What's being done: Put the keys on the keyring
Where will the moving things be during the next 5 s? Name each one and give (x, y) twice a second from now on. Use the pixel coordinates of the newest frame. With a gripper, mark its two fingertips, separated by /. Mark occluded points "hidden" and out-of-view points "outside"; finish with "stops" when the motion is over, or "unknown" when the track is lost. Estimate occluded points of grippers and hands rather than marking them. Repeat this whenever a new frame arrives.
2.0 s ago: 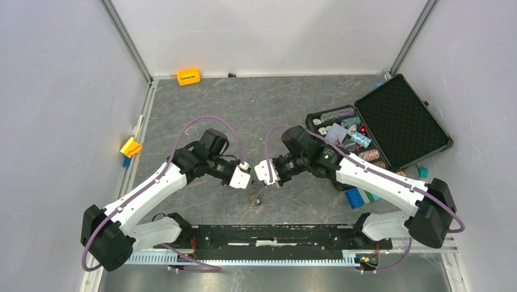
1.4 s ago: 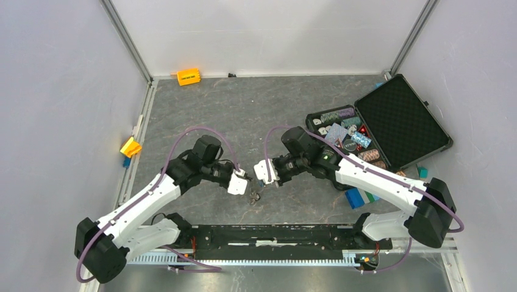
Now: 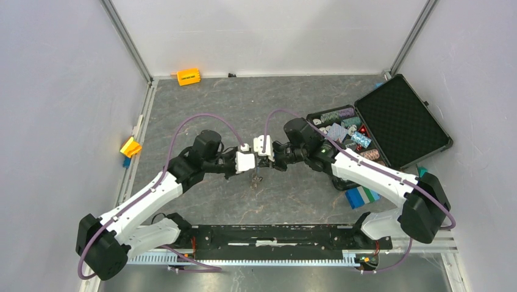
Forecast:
metal keyring with keys: (256, 177) (254, 175) (254, 170) (253, 168) stops
blue-headed key: (257, 169) (256, 167) (258, 166) (260, 164) (258, 154) stops
robot's left gripper: (253, 166)/(253, 166) (253, 159)/(253, 159) (253, 157)/(253, 157) (252, 153)/(252, 153) stops
robot's right gripper: (258, 165)/(258, 165) (257, 162)/(257, 162) (257, 160)/(257, 160) (262, 159)/(262, 159) (259, 148)/(259, 148) stops

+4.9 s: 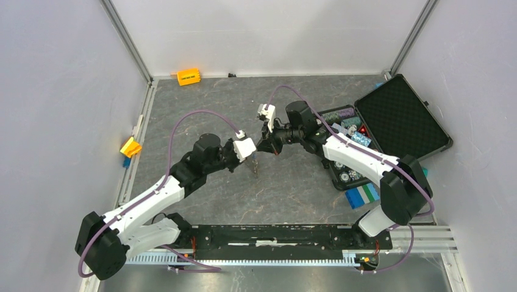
metal keyring with keys: (253, 165) (253, 165) (254, 168) (255, 174) (256, 178) (258, 180) (261, 180) (263, 181) (266, 178) stops
blue-headed key: (256, 152) (257, 152) (257, 156) (256, 163) (256, 169) (258, 171) (260, 172) (262, 173) (265, 171) stops
robot's left gripper: (250, 153)/(250, 153) (251, 152)/(251, 152) (253, 155)/(253, 155) (254, 159)/(254, 159) (255, 165)/(255, 165) (256, 167)/(256, 167) (256, 170)/(256, 170) (258, 169)/(258, 169) (263, 163)/(263, 163) stops
robot's right gripper: (256, 148)/(256, 148) (255, 148)/(255, 148) (256, 155)/(256, 155) (257, 158)/(257, 158) (258, 163)/(258, 163) (259, 166)/(258, 166) (259, 172)/(258, 168) (265, 169)/(264, 158) (266, 165)/(264, 156) stops

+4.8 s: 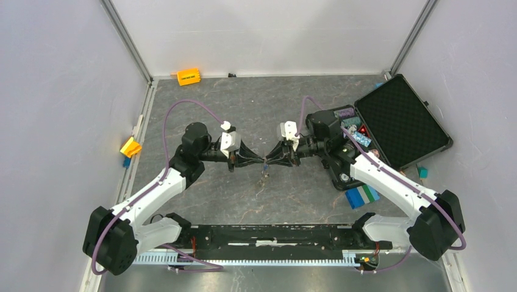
metal keyring with keys: (263, 176) (263, 175) (264, 174) (264, 174) (264, 174) (264, 174) (264, 175) (264, 175) (266, 171) (263, 170) (269, 167)
robot's left gripper: (264, 160)/(264, 160) (264, 161)/(264, 161) (264, 160)/(264, 160) (264, 160)/(264, 160) (263, 161)/(263, 161) (263, 161)/(263, 161) (263, 160)/(263, 160) (263, 161)/(263, 161) (260, 152)/(259, 171) (260, 150)/(260, 160) (263, 150)/(263, 159)

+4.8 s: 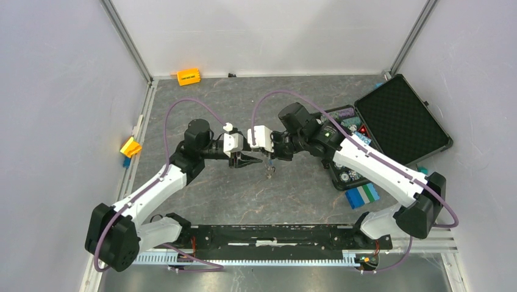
robot's left gripper: (262, 151)/(262, 160) (264, 150)/(265, 158) (265, 152)/(265, 156) (265, 154)/(265, 156) (264, 155)/(264, 156) (264, 156)/(264, 156) (263, 156)/(263, 156) (260, 155)/(260, 155) (259, 150)/(259, 150) stops
robot's right gripper: (267, 154)/(267, 154) (266, 154)/(266, 154) (266, 155)/(266, 155) (266, 155)/(266, 155) (266, 155)/(266, 155) (266, 155)/(266, 155) (266, 157)/(266, 154) (273, 155)/(273, 143) (269, 164)/(267, 152) (266, 155)/(265, 148) (263, 153)/(263, 151)

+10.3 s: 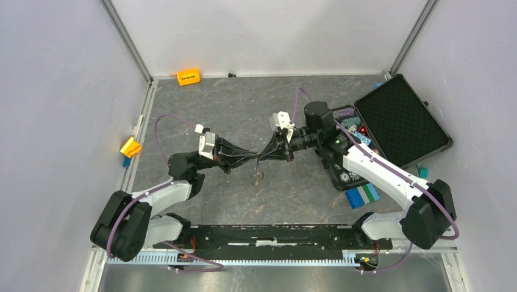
metal keyring with keys: (258, 171) (262, 169) (263, 170) (268, 169) (266, 170) (262, 172) (263, 171) (268, 171) (266, 169) stops
blue-headed key: (258, 164) (262, 162) (265, 164) stops
robot's left gripper: (258, 154)/(258, 154) (260, 153)/(260, 156) (260, 141)/(261, 157) (259, 149)/(259, 161) (263, 152)/(262, 158) (264, 154)/(264, 160) stops

